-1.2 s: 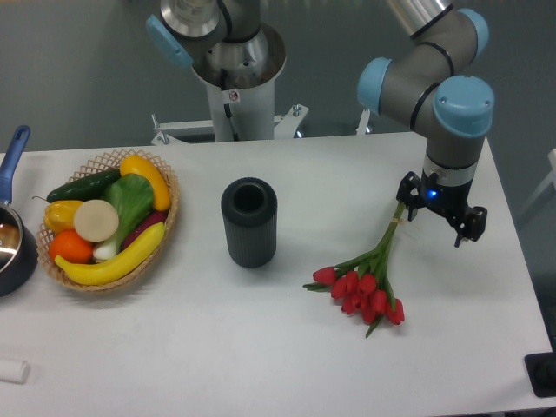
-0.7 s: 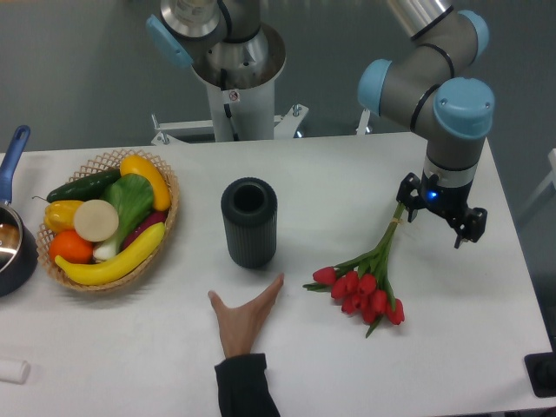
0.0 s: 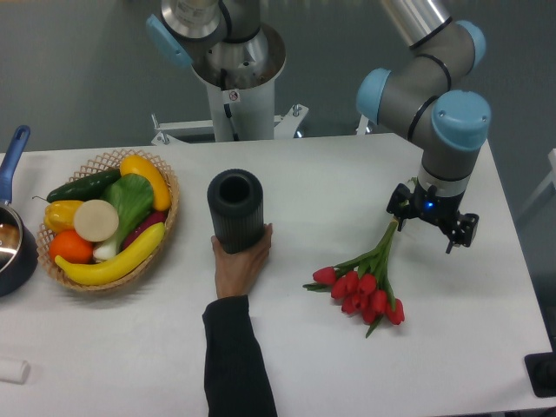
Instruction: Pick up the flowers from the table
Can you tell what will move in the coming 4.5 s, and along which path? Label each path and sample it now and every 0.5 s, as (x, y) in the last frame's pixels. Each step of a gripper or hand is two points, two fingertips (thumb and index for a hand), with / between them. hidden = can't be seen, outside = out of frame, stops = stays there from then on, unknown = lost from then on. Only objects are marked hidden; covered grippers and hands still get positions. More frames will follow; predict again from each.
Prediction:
red tulip bouquet: (366, 278) (366, 278) (366, 278) (366, 278) (366, 278) (370, 281) (381, 287) (397, 295) (425, 286) (445, 256)
dark grey ribbed vase: (236, 211) (218, 271) (215, 287) stops
human hand: (214, 237)/(270, 224) (196, 298)/(253, 276) outside outside outside outside outside outside outside outside
gripper: (449, 247)/(404, 228) (428, 245)/(385, 227) (408, 249)/(367, 231) (402, 256)/(363, 238) (394, 255)/(370, 244) (395, 255)/(380, 248) (397, 257)/(386, 251) (421, 259)/(408, 254) (440, 256)/(424, 253) (438, 230)/(419, 226)

